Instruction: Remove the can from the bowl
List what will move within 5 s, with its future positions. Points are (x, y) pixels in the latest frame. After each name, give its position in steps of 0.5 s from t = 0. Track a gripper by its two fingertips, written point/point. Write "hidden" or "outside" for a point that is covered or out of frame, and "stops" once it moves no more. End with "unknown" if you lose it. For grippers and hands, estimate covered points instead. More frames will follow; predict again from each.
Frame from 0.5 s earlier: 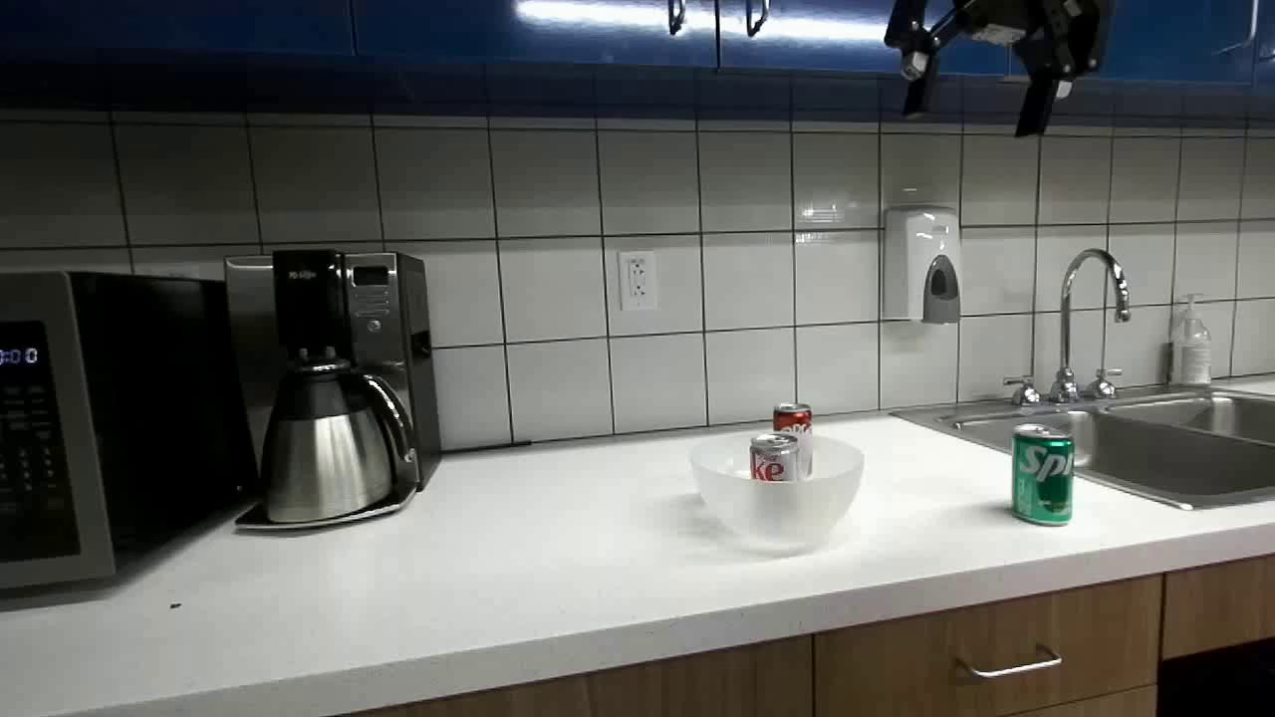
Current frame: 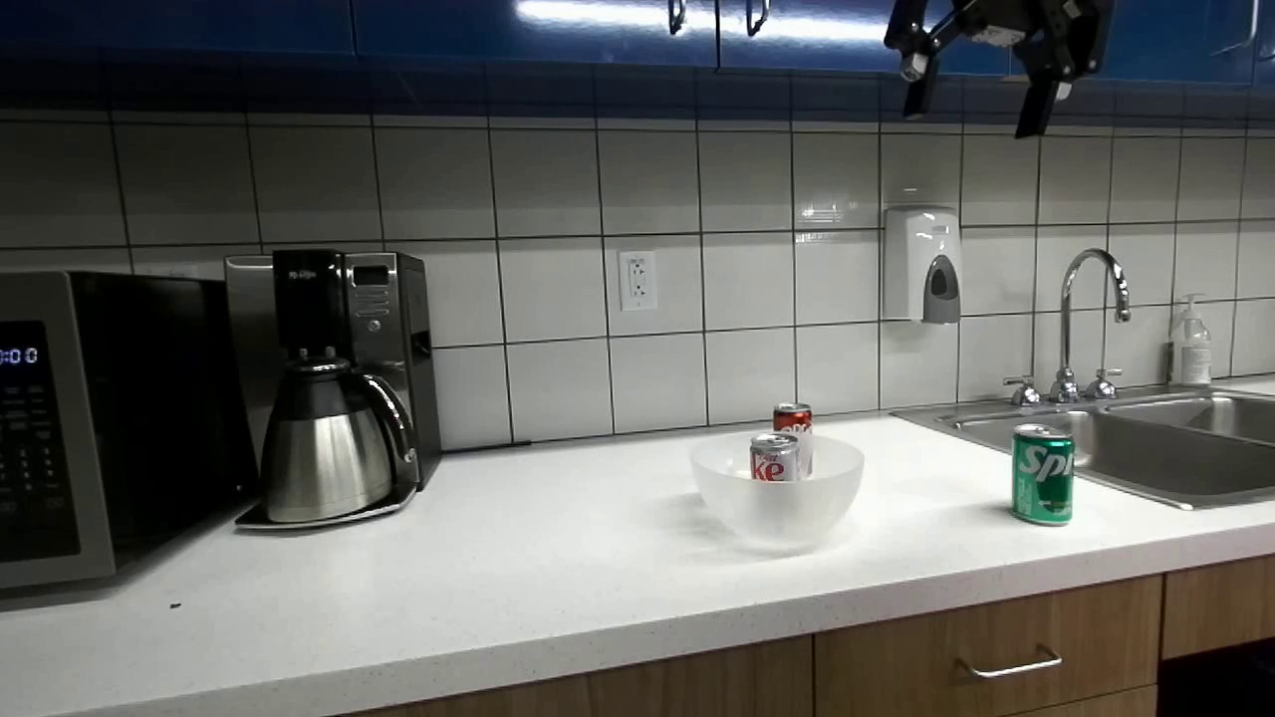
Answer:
gripper: (1024, 137)/(919, 118) (1024, 177)/(923, 158) (988, 233)/(890, 224) (949, 312)/(858, 315) (928, 369)/(841, 378) (906, 394)/(823, 405) (867, 407)/(788, 417) (840, 425)/(764, 436) (825, 432)/(752, 444) (817, 433)/(746, 445) (814, 444)/(743, 456)

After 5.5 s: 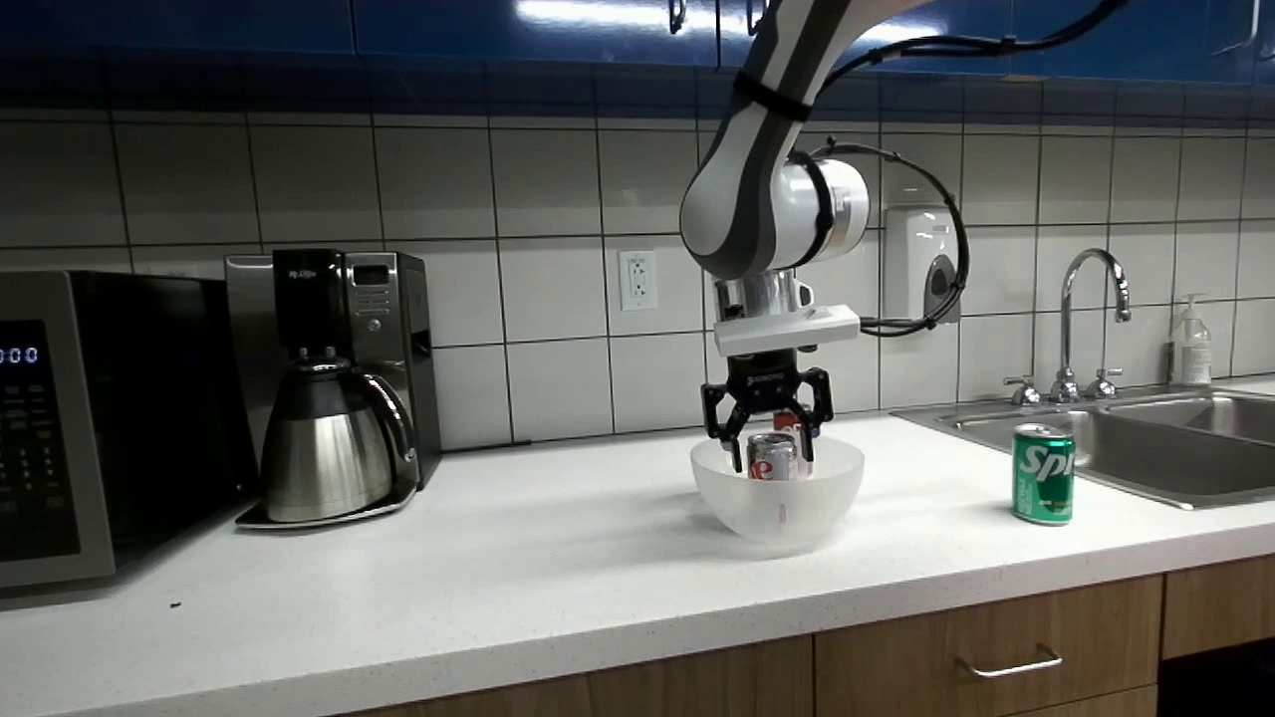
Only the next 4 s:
silver Diet Coke can: (771, 482) (773, 444) (775, 405) (794, 377) (876, 394) (925, 438) (933, 454) (929, 464) (926, 468)
gripper: (807, 459)/(739, 469) (793, 462)/(744, 469) (767, 391)/(717, 395) (822, 358)/(773, 364) (903, 378)/(853, 385) (952, 420)/(901, 428) (959, 437)/(909, 444) (957, 442)/(905, 447) (966, 422)/(891, 429)

